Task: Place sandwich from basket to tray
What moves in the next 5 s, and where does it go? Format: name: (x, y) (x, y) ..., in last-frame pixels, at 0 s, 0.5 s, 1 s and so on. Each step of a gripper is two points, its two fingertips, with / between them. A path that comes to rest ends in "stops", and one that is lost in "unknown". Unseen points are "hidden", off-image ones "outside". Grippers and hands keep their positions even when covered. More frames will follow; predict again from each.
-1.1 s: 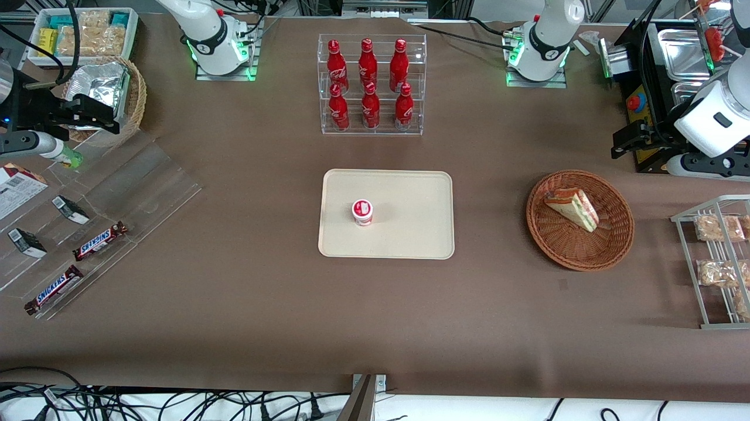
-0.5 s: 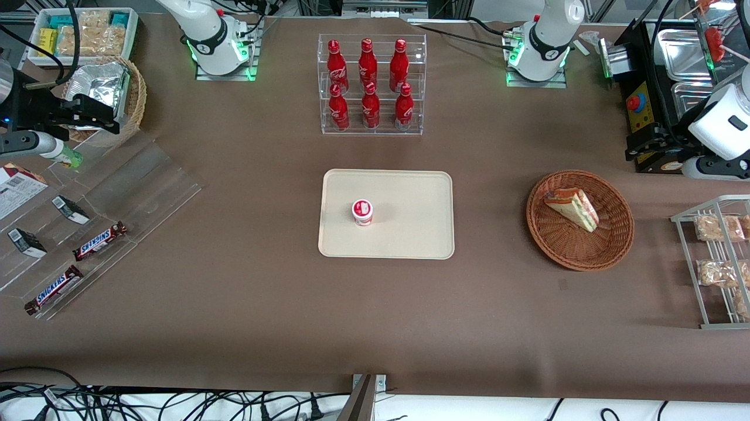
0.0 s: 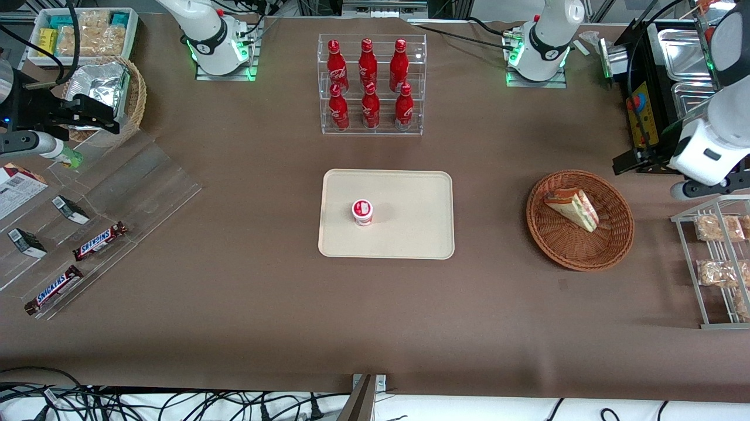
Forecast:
wrapped triangular sandwich: (573, 208) (573, 208) (573, 208) (573, 208) (573, 208) (573, 208) (574, 210) (584, 209) (604, 199) (557, 198) (489, 200)
gripper: (617, 170)/(661, 161) (608, 191)/(642, 174) (590, 199)/(614, 178) (576, 207)/(595, 184) (567, 216)/(585, 193) (565, 216)/(578, 201) (569, 211)/(575, 206) (579, 205)/(584, 201) (601, 192)/(608, 188) (552, 184)/(560, 182) (485, 184)/(493, 185)

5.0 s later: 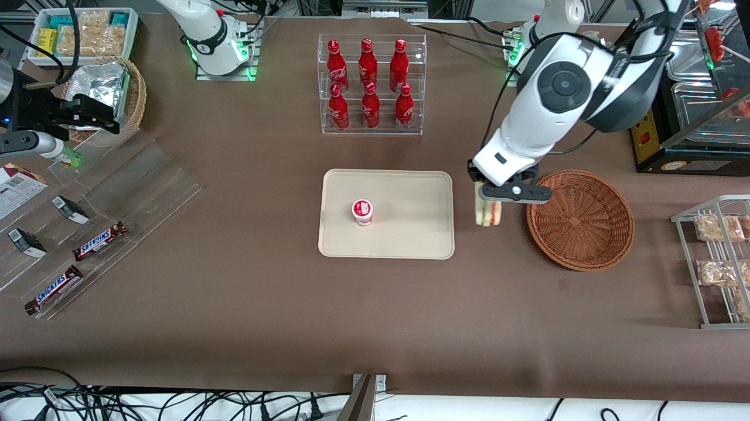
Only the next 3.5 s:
wrapped triangular sandwich: (487, 200) (443, 206) (426, 209) stops
gripper: (484, 185)/(492, 185) (441, 192)/(448, 193) (423, 200)/(430, 201) (417, 200)/(426, 201) (412, 213)/(442, 212) (470, 219)/(508, 205) (495, 202)/(534, 186) (571, 177)/(616, 166)

